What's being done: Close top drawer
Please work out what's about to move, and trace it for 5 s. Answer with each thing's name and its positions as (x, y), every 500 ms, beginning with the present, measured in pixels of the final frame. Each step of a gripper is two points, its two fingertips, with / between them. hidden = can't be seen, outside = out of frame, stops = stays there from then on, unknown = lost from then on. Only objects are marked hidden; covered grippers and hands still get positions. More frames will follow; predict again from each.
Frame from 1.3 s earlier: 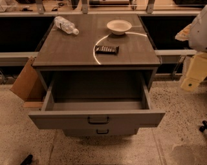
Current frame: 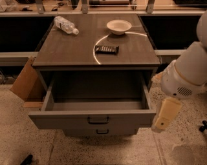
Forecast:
grey drawer with black handle: (97, 102) (97, 102) (97, 102) (97, 102) (97, 102) (97, 102) (97, 102) (97, 102) (97, 98) (97, 95) (97, 91)
robot gripper with yellow fingers: (152, 80)/(156, 131) (143, 99)/(145, 143) (138, 114)/(140, 143) (136, 126)/(137, 136) (136, 135)/(136, 138) (134, 133)/(135, 136) (132, 130)/(133, 132) (131, 125)/(132, 128) (127, 120)/(128, 122) (126, 117)/(127, 120) (125, 110)/(126, 113)

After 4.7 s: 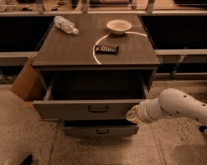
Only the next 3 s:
grey drawer with black handle: (97, 94) (97, 89) (97, 85) (97, 82) (97, 81) stops
robot gripper with yellow fingers: (126, 116)/(127, 119) (125, 107)/(126, 110) (124, 101)/(125, 103) (123, 96)/(123, 99) (122, 94)/(123, 96) (124, 94)/(125, 96) (128, 96)/(129, 99)

